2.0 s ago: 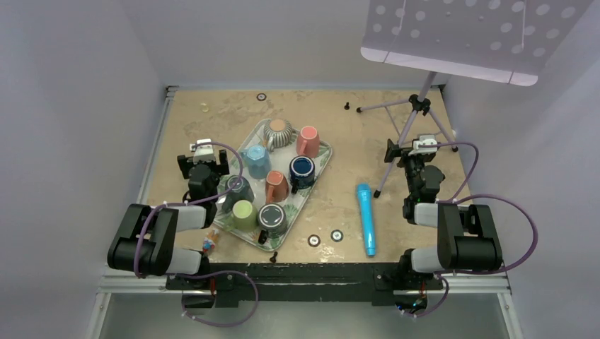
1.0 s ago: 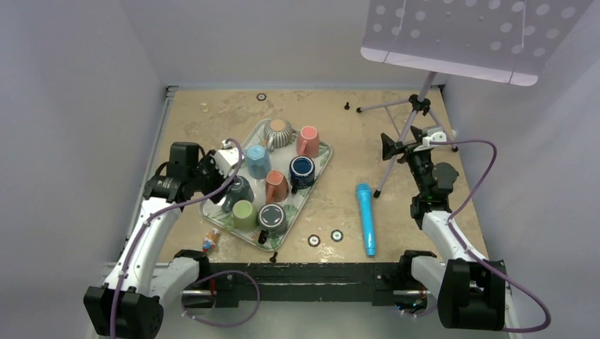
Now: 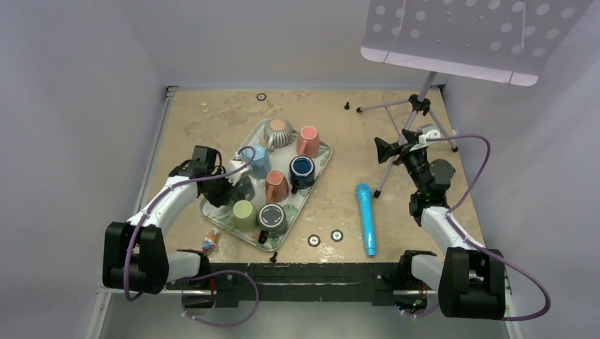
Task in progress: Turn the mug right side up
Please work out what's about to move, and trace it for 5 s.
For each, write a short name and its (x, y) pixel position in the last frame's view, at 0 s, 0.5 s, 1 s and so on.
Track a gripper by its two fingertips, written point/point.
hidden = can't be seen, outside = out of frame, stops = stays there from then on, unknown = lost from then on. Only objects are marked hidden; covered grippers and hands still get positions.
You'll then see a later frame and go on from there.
gray-blue faceted mug: (241, 188) (236, 170) (239, 147) (243, 154) (250, 152) (296, 121) (350, 160) stops
light green mug: (244, 215) (244, 215) (244, 215) (244, 215) (244, 215) (244, 215) (244, 215) (246, 216) (246, 215) (242, 182) (255, 156)
robot's left gripper: (224, 199)/(227, 202) (218, 186)/(221, 188) (224, 166)/(227, 169) (234, 177)/(237, 180) (242, 172)/(245, 177) (207, 167)/(231, 188) (217, 204)/(228, 222) (221, 213)/(229, 232) (230, 218)/(231, 220) (223, 194)/(225, 197) (236, 177)/(238, 180)
robot's right gripper: (376, 137)/(401, 129) (371, 137)/(395, 129) (306, 163)/(314, 137) (268, 177)/(261, 156) (257, 167)/(257, 166) (292, 131)/(293, 130) (344, 168)/(346, 168) (341, 165)/(347, 161) (338, 154)/(350, 148) (329, 146)/(347, 138) (281, 181)/(283, 159)

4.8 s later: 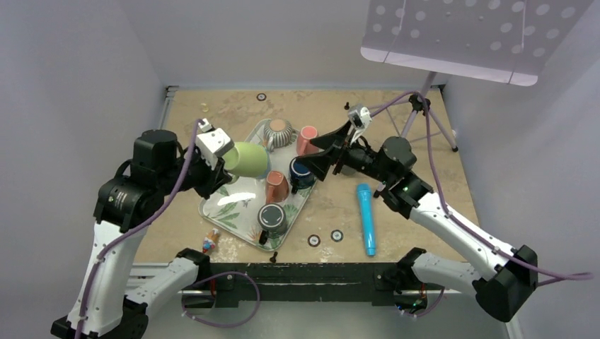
light green mug: (247, 160) (264, 151) (281, 141) (326, 171) (337, 202) (332, 205) stops
light blue mug: (257, 161) (257, 161) (257, 161) (257, 161) (257, 161) (257, 161) (257, 161) (258, 164) (258, 163) (254, 152) (256, 145)
robot's left gripper: (229, 173)/(232, 176) (243, 181)/(245, 184) (229, 166)/(247, 193) (218, 164)/(236, 186) (223, 153)/(239, 173) (233, 152)/(242, 169) (241, 137)/(244, 158) (247, 163)/(246, 175) (250, 165)/(251, 168) (235, 149)/(237, 151) (248, 162)/(250, 165)
robot's right gripper: (297, 158)/(310, 141) (275, 185)/(269, 164) (275, 162)/(276, 160) (318, 187)/(320, 186) (326, 216)/(327, 215) (311, 212)/(331, 194) (311, 200)/(332, 181) (313, 201)/(334, 183) (317, 201)/(339, 183) (298, 176)/(318, 155) (272, 170)/(276, 152)

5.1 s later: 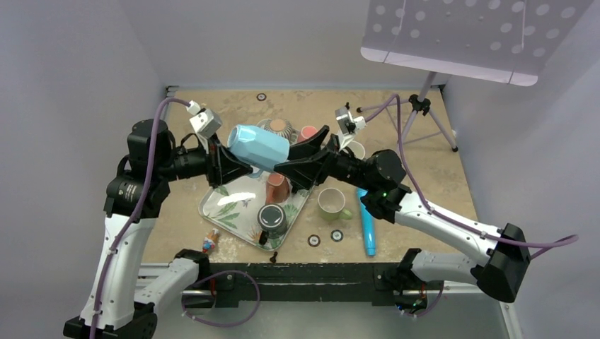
light blue mug: (258, 148) (291, 147) (320, 190) (327, 222) (323, 220) (320, 218) stops
terracotta mug: (276, 186) (276, 186) (276, 186) (276, 186) (276, 186) (276, 186) (276, 186) (274, 177) (263, 149) (280, 151) (325, 133)
robot's left gripper: (251, 165)/(253, 167) (245, 163)/(257, 190) (227, 166)/(244, 189) (237, 166)/(253, 182) (238, 166)/(255, 182) (245, 171)/(259, 188) (261, 180)/(274, 197) (265, 187)/(266, 189) (251, 153)/(254, 156) (268, 171)/(269, 175) (249, 158)/(265, 182)
robot's right gripper: (274, 166)/(276, 153) (290, 160)/(291, 159) (324, 198)/(325, 198) (321, 231)/(322, 231) (313, 225)/(313, 225) (301, 219)/(312, 207) (315, 192)/(338, 178) (316, 190)/(339, 177) (294, 185)/(313, 167) (277, 169)/(284, 153) (311, 139)/(313, 138)

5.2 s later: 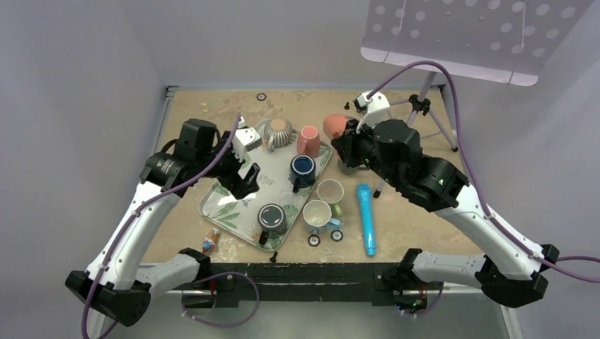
terracotta mug: (340, 127) (392, 161) (414, 162) (422, 166) (421, 171) (426, 180) (429, 187) stops
dark gray mug with black handle: (272, 220) (272, 220) (272, 220) (272, 220) (272, 220) (272, 220) (272, 220) (272, 220) (273, 215) (277, 198) (278, 197)
robot's left gripper: (242, 165)/(259, 188) (237, 178)/(252, 201) (235, 178)/(249, 203) (234, 179)/(248, 204) (234, 178)/(248, 203) (234, 174)/(248, 200) (238, 173)/(251, 200) (248, 201)/(254, 229) (260, 201)/(266, 228) (247, 166)/(259, 192) (256, 190)/(264, 212)
robot's right gripper: (335, 139)/(337, 139) (382, 159)/(385, 159) (413, 159)/(416, 159) (406, 170)/(408, 170) (408, 170)/(410, 170) (413, 168)/(415, 168) (416, 184)/(419, 184) (411, 170)/(439, 179) (407, 159)/(437, 166) (398, 160)/(428, 165) (396, 158)/(427, 163)

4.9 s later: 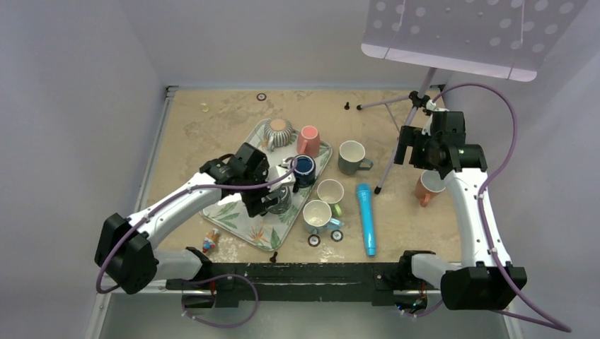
dark gray mug with black handle: (277, 198) (280, 197) (271, 174) (272, 183) (275, 190) (275, 188) (275, 187) (276, 180) (278, 199) (293, 252) (293, 249)
robot's left gripper: (256, 187)/(264, 211) (263, 201)/(264, 205) (251, 190)/(253, 192) (256, 199)/(256, 203) (257, 209)/(257, 212) (257, 196)/(257, 200) (259, 203)/(259, 206) (262, 193)/(262, 213) (209, 164)/(233, 189) (209, 170)/(230, 194) (209, 174)/(230, 198)
robot's right gripper: (396, 158)/(427, 163) (389, 161)/(419, 164) (350, 163)/(375, 153) (308, 174)/(324, 142) (286, 181)/(300, 143) (314, 177)/(336, 141) (279, 183)/(292, 146) (289, 162)/(289, 160) (288, 188)/(289, 187) (301, 240)/(302, 239) (300, 238)/(303, 232)

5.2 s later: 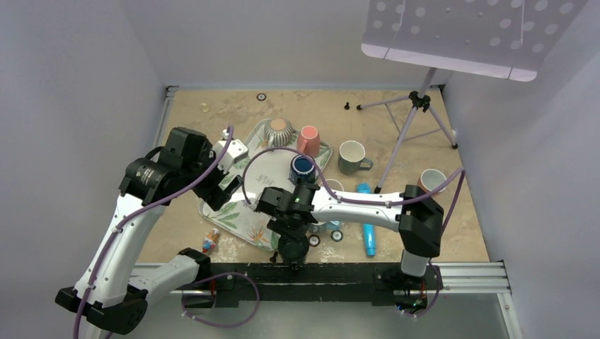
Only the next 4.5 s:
striped round mug: (277, 133) (277, 133) (277, 133) (280, 133) (282, 133) (278, 132) (260, 126) (263, 144) (304, 147) (351, 145)
robot's left gripper: (209, 174)/(230, 198) (240, 146)/(257, 164) (266, 131)/(280, 143) (268, 140)/(272, 143) (265, 146)/(271, 150) (262, 149)/(266, 151) (249, 148)/(252, 152) (256, 171)/(258, 176) (259, 166)/(266, 195) (240, 163)/(258, 183)
robot's right gripper: (297, 238)/(303, 226) (295, 206)/(311, 187) (329, 184)/(350, 171) (330, 183)/(351, 171) (331, 184)/(351, 171) (329, 185)/(349, 172) (295, 173)/(312, 151) (265, 177)/(268, 151) (275, 156)/(276, 155) (349, 162)/(351, 162)

